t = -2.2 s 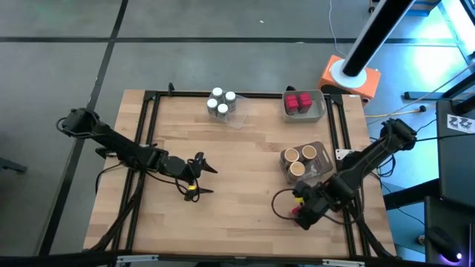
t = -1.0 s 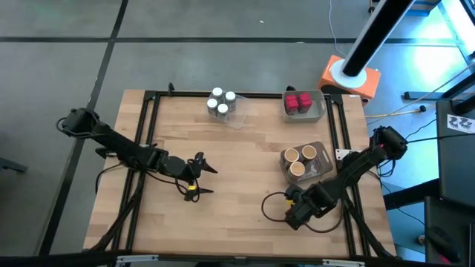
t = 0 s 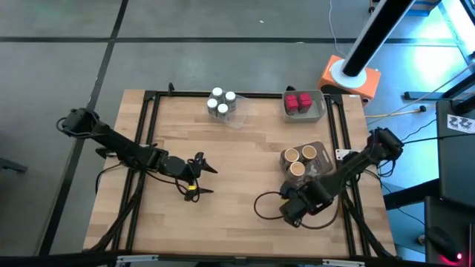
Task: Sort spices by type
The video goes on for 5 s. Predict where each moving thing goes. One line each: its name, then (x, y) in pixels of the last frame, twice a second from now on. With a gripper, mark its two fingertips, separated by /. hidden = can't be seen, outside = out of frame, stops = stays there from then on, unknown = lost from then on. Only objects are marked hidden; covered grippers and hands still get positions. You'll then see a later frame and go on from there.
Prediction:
robot's right gripper: (293, 208)/(298, 199) (284, 168)/(290, 158) (290, 122)/(298, 114) (309, 95)/(318, 90) (313, 98)/(323, 95) (313, 98)/(322, 96) (308, 101)/(317, 99) (309, 100)/(319, 99) (309, 101)/(321, 99) (312, 93)/(325, 91) (297, 98)/(307, 92)

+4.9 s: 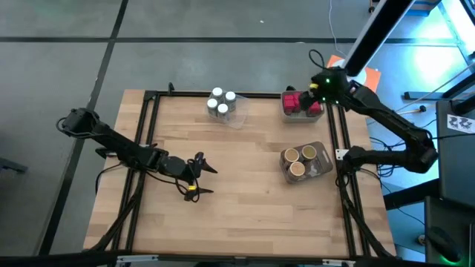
robot's left gripper: (218, 174)/(214, 191) (221, 166)/(219, 184) (219, 166)/(219, 171) (206, 164)/(206, 165) (198, 162)/(198, 162) (196, 158)/(196, 158) (186, 153)/(186, 154) stops
robot's right gripper: (300, 95)/(311, 90) (281, 123)/(287, 114) (283, 145)/(283, 145) (294, 156)/(294, 156) (297, 162)/(297, 162) (295, 163)/(295, 163) (294, 163)/(294, 162) (294, 161)/(294, 161) (295, 157)/(295, 156) (299, 161)/(299, 160) (299, 160)/(299, 160)

